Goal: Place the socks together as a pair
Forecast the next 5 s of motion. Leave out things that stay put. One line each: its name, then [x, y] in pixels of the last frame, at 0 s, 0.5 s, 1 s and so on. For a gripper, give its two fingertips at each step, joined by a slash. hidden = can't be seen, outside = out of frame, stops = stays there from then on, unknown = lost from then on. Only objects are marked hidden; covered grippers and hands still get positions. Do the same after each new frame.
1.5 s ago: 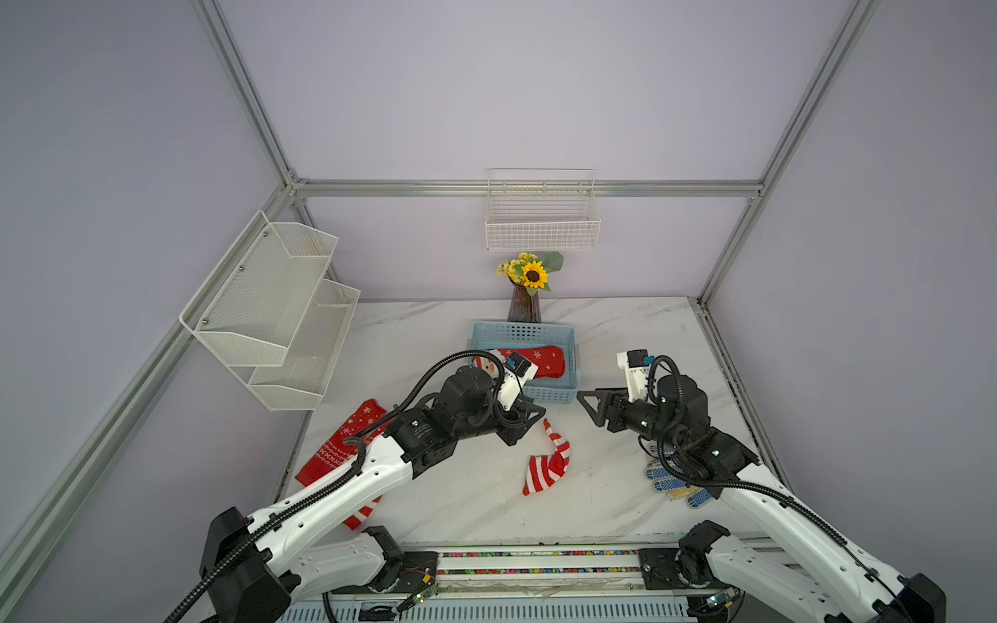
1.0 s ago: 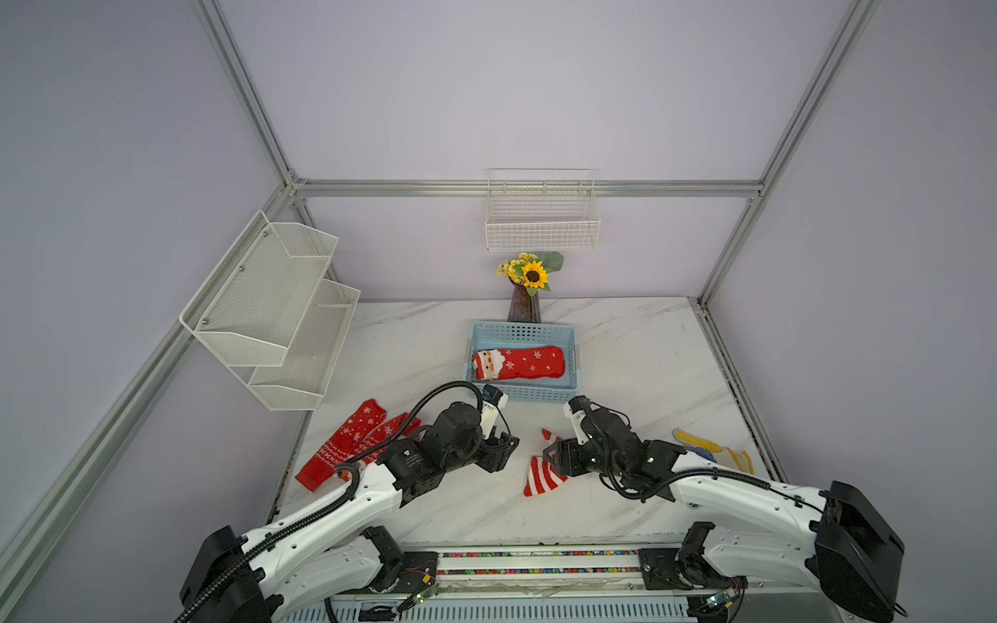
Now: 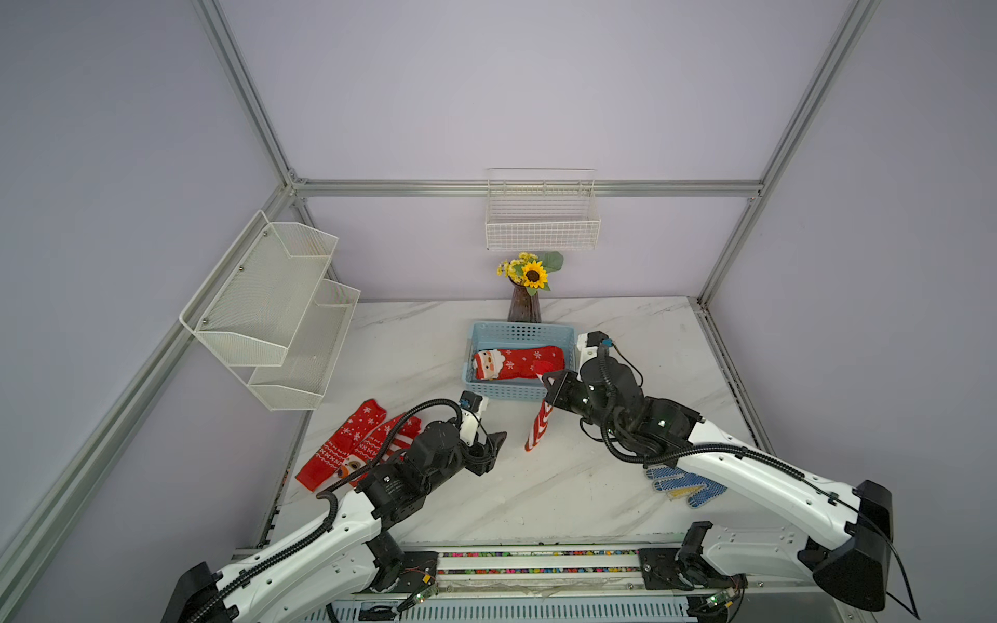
red and white striped sock: [544, 411] [548, 411] [553, 410] [558, 410] [561, 410] [560, 408] [566, 408] [568, 438] [570, 459] [575, 461] [578, 458]
robot's left gripper: [483, 422]/[506, 435] [502, 418]/[526, 433] [520, 426]/[543, 444] [529, 437]/[539, 444] [530, 432]/[547, 446] [537, 435]/[551, 447] [552, 437]/[555, 439] [551, 461]/[551, 461] [541, 493]/[542, 494] [534, 473]/[544, 480] [513, 433]/[530, 436]
robot's right gripper: [543, 377]/[544, 377] [558, 361]/[558, 362] [565, 364]/[566, 365] [569, 368]/[569, 369] [574, 370]/[574, 370] [571, 371]/[571, 371] [574, 373]/[575, 374] [597, 397]/[598, 398] [615, 429]/[615, 430] [618, 430]/[618, 430] [611, 406]/[629, 423]

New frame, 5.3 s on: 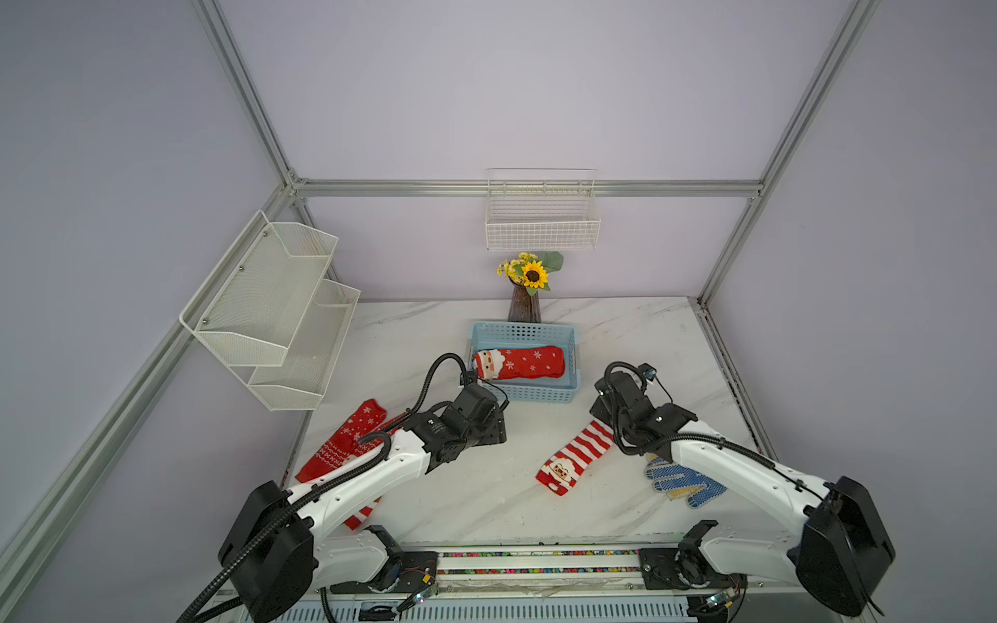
red and white striped sock: [578, 458] [578, 458] [570, 451] [542, 451] stops
red and white striped sock: [380, 472] [380, 472] [380, 472] [380, 472] hidden [380, 472] [380, 472] [382, 472] [396, 465] [417, 445] [450, 413]
red sock with bear face: [377, 447] [377, 447] [377, 447] [377, 447] [377, 447] hidden hidden hidden [410, 431] [421, 421] [426, 416]
robot's left gripper: [474, 426]/[504, 422] [450, 421]/[490, 413] [448, 431]/[485, 424] [441, 439]/[480, 434] [402, 459]/[440, 447] [388, 466]/[423, 454] [393, 462]/[416, 455] [405, 453]/[409, 452] [417, 441]/[418, 441] [427, 414]/[428, 414] [450, 395]/[451, 395]
robot's right gripper: [597, 400]/[616, 411] [555, 463]/[568, 466] [543, 479]/[547, 480] [500, 452]/[502, 452] [564, 428]/[567, 429] [568, 430]/[572, 430] [569, 427]/[573, 427] [570, 426]/[574, 426] [572, 424]/[576, 424] [567, 427]/[573, 426] [556, 418]/[562, 416]

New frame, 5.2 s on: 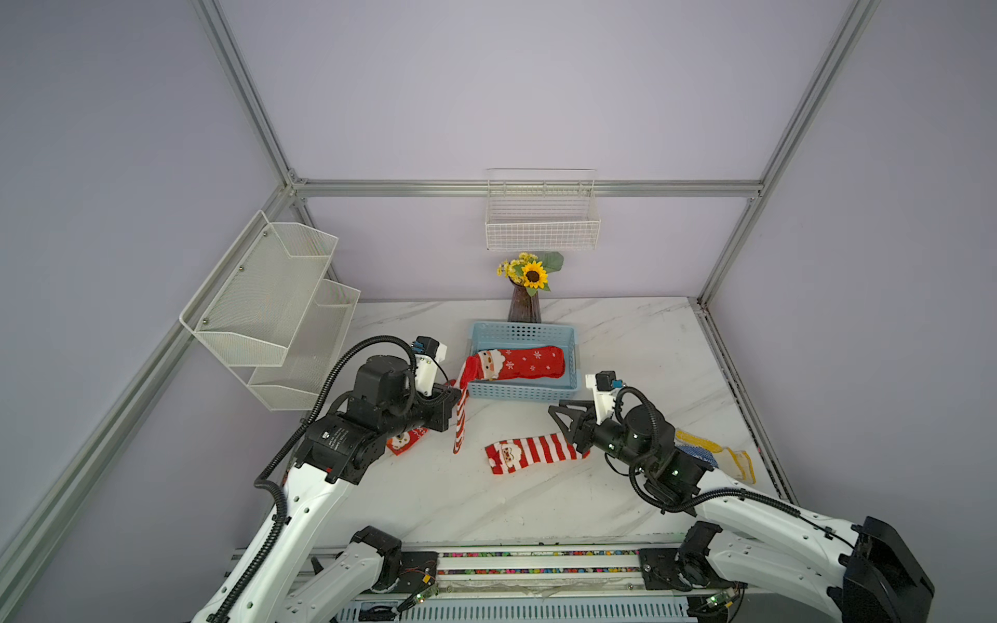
red and white striped sock: [463, 402] [498, 403] [509, 410] [509, 410] [507, 412] [502, 418] [497, 421] [489, 400] [475, 421] [491, 439] [513, 442]
robot's left gripper: [461, 393]/[461, 394] [496, 393]/[497, 393] [508, 397]/[508, 398] [508, 399]/[508, 399] [506, 403]/[507, 404] [504, 408]/[504, 408] [495, 399]/[498, 402] [427, 382]/[463, 384] [392, 400]/[431, 390] [397, 412]/[434, 400] [441, 444]/[466, 436]
robot's right gripper: [549, 410]/[558, 404] [523, 400]/[532, 376] [517, 389]/[523, 363] [519, 387]/[524, 359] [519, 385]/[522, 357] [509, 392]/[509, 374] [506, 392]/[506, 391] [487, 378]/[487, 378] [469, 406]/[470, 406] [512, 421]/[512, 421] [545, 442]/[545, 442]

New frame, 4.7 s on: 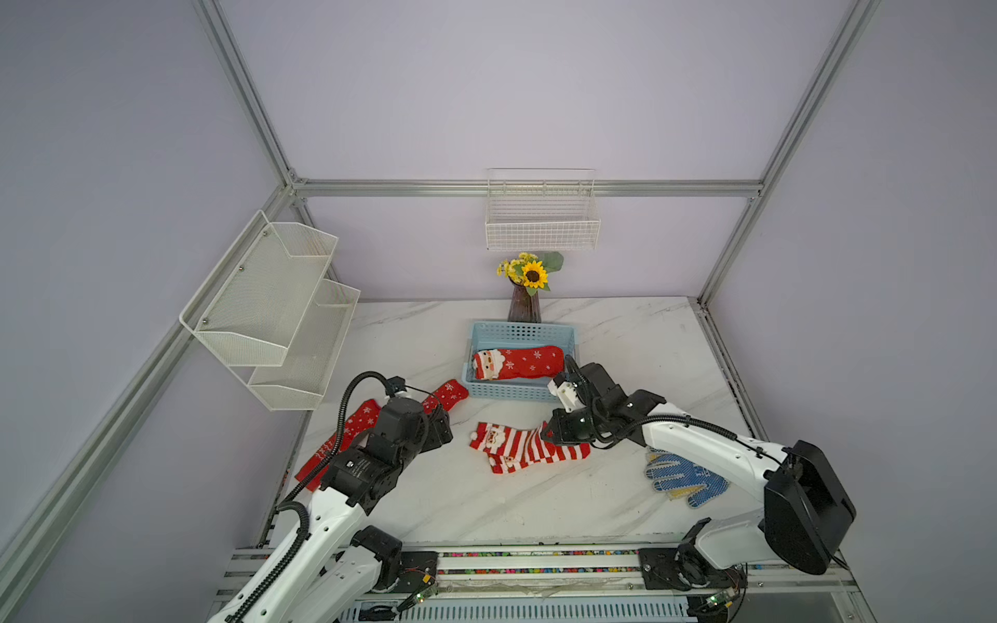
red and white striped sock: [511, 442] [514, 442] [518, 442] [521, 441] [530, 433] [539, 439] [542, 444] [545, 450] stops
robot's left gripper: [414, 426]/[448, 415] [454, 443]/[474, 438] [466, 440]/[480, 435] [478, 437]/[478, 437] [490, 428]/[491, 428] [503, 443]/[503, 443] [502, 445]/[502, 445] [499, 455]/[499, 455] stops
robot's right gripper: [541, 437]/[541, 437] [546, 441]/[546, 441] [550, 439]/[550, 439] [554, 439]/[554, 439] [563, 427]/[564, 427] [576, 423]/[576, 423] [579, 429]/[580, 429] [584, 442]/[584, 442] [582, 447]/[585, 447] [583, 442]/[599, 444] [580, 445]/[597, 449]

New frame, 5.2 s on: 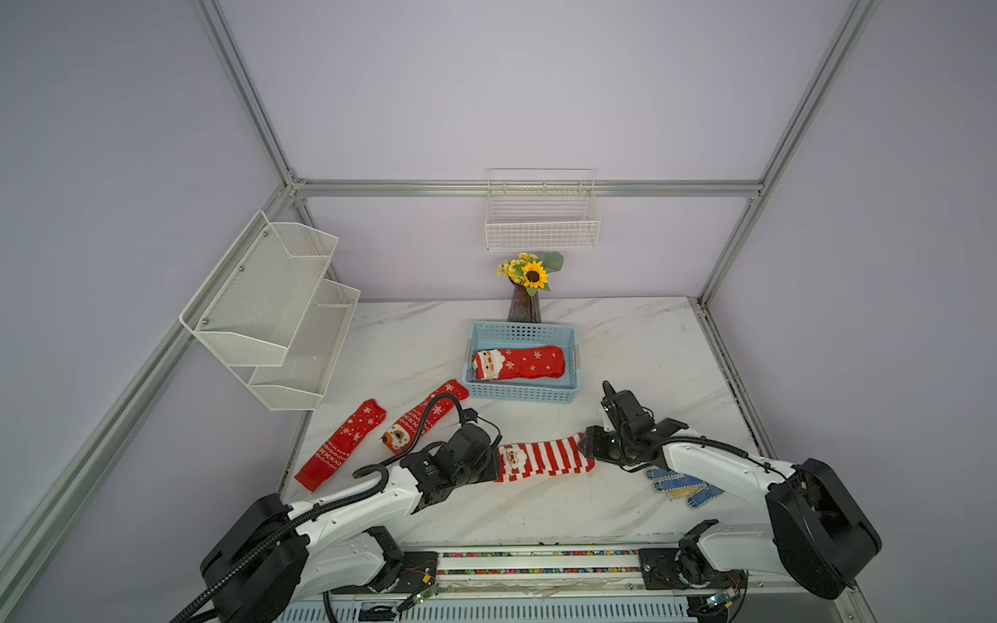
red and white striped sock: [544, 458] [544, 458] [544, 458] [542, 458] [535, 419] [526, 377] [517, 360] [509, 360] stops
red and white striped sock: [544, 456] [544, 456] [544, 456] [542, 455] [535, 416] [526, 374] [517, 357] [508, 358] stops
robot's left gripper: [496, 460]/[497, 460] [487, 466]/[502, 463] [485, 469]/[505, 464] [498, 464]/[499, 464] [502, 438]/[503, 438] [483, 367]/[483, 367] [476, 353]/[476, 353] [468, 350]/[488, 349] [435, 336]/[468, 331] [397, 420]/[432, 405] [384, 453]/[415, 430]
robot's right gripper: [579, 447]/[596, 451] [576, 447]/[593, 452] [575, 448]/[591, 453] [579, 451]/[579, 451] [568, 416]/[569, 416] [551, 359]/[552, 359] [551, 348]/[551, 348] [541, 342]/[559, 348] [565, 326]/[586, 331] [559, 367]/[581, 372] [554, 358]/[574, 364]

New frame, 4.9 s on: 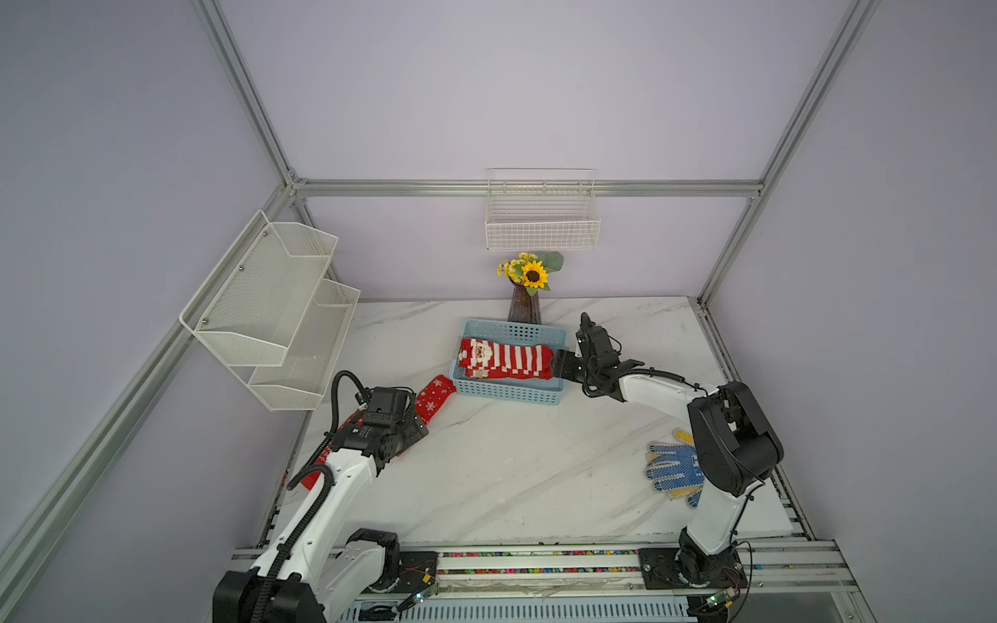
red and white striped sock: [506, 360] [517, 360] [527, 360] stops
red and white striped sock: [505, 358] [515, 358] [527, 358] stops
red sock with bear face: [418, 416] [419, 414] [419, 414] [419, 414] [418, 412] [412, 402] [438, 391] [519, 399] [518, 429] [505, 448] [500, 455]
light blue plastic basket: [509, 361] [520, 361] [533, 360] stops
red Santa socks: [509, 364] [518, 364] [530, 363] stops
robot's left gripper: [384, 448]/[416, 426] [387, 459]/[416, 436] [389, 459]/[413, 439] [393, 453]/[404, 443] [394, 451]/[398, 447] [394, 417]/[394, 417] [434, 363]/[435, 363] [533, 372]/[533, 372] [515, 411]/[517, 411] [408, 418]/[445, 407] [382, 423]/[408, 414]
robot's right gripper: [551, 361]/[572, 367] [573, 352]/[589, 357] [582, 343]/[600, 348] [595, 353]/[613, 358] [603, 357]/[621, 362] [612, 357]/[632, 362] [616, 367]/[636, 372] [633, 372]/[654, 379] [638, 373]/[659, 381] [632, 375]/[653, 383] [625, 383]/[646, 390]

